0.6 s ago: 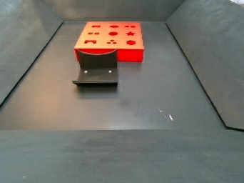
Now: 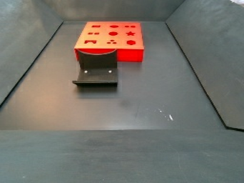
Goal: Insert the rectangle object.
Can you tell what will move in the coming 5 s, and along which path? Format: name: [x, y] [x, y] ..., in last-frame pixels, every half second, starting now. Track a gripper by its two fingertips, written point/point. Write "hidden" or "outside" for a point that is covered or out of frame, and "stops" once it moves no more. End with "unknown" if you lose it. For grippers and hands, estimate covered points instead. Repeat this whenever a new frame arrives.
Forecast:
purple rectangular peg: hidden hidden [114, 2] [113, 3] [110, 6] [109, 7] [106, 6] [99, 5] [95, 6] [96, 7] [96, 10]
robot gripper: outside outside outside outside [111, 1]/[111, 0] [109, 2]/[109, 0] [105, 1]/[106, 0] [98, 1]/[99, 0] [95, 1]/[95, 0] [95, 2]/[96, 0] [95, 5]/[96, 4]

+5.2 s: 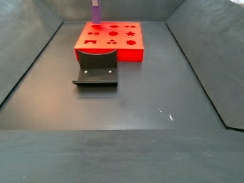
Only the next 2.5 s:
purple rectangular peg: [96, 11] [95, 11] [94, 11] [95, 14] [95, 20] [96, 25]
robot gripper: [95, 6]/[96, 4] [94, 6]/[95, 4] [93, 6]/[95, 4] [94, 10]/[95, 8] [94, 17]/[96, 15] [95, 23]/[96, 21]

